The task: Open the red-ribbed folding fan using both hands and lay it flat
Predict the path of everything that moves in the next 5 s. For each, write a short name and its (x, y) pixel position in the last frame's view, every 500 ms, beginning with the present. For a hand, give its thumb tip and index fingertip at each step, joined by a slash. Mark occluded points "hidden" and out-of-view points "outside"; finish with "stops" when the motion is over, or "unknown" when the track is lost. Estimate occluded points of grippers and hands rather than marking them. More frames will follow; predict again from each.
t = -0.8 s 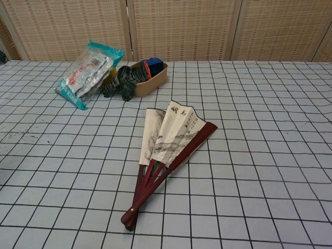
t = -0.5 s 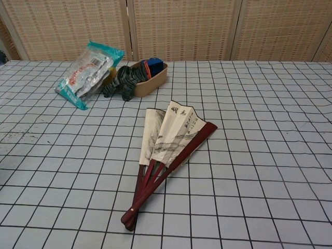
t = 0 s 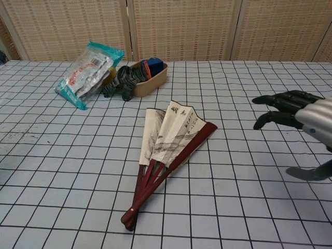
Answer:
red-ribbed folding fan: (167, 149) (167, 150) (164, 149) (156, 143) (110, 114) (79, 97) (67, 93) (61, 89) (69, 82) (81, 68) (109, 64)
left robot hand: outside outside outside outside (5, 150)/(10, 117) (33, 135)/(38, 112) (53, 127)/(50, 111) (66, 123)/(56, 112) (58, 123)/(50, 108) (45, 112)/(39, 98) (35, 110)/(38, 100)
right robot hand: (287, 171)/(255, 128) (225, 165)/(205, 140) (183, 157)/(174, 146) (169, 142)/(165, 137) (142, 105)/(139, 98) (115, 83)/(115, 74) (101, 76)/(102, 66) (93, 71)/(95, 59) (109, 57)/(110, 45) (139, 38)/(137, 27) (178, 34)/(175, 26)

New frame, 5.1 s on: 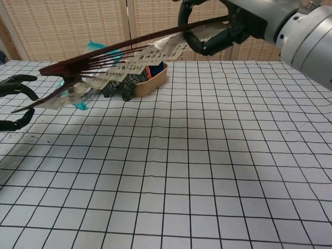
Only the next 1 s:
red-ribbed folding fan: (115, 64) (144, 68) (169, 90)
left robot hand: (33, 109)/(38, 101) (27, 112)/(34, 103) (25, 113)/(32, 104)
right robot hand: (186, 34)/(183, 27) (221, 44)/(217, 37) (248, 66)/(244, 61)

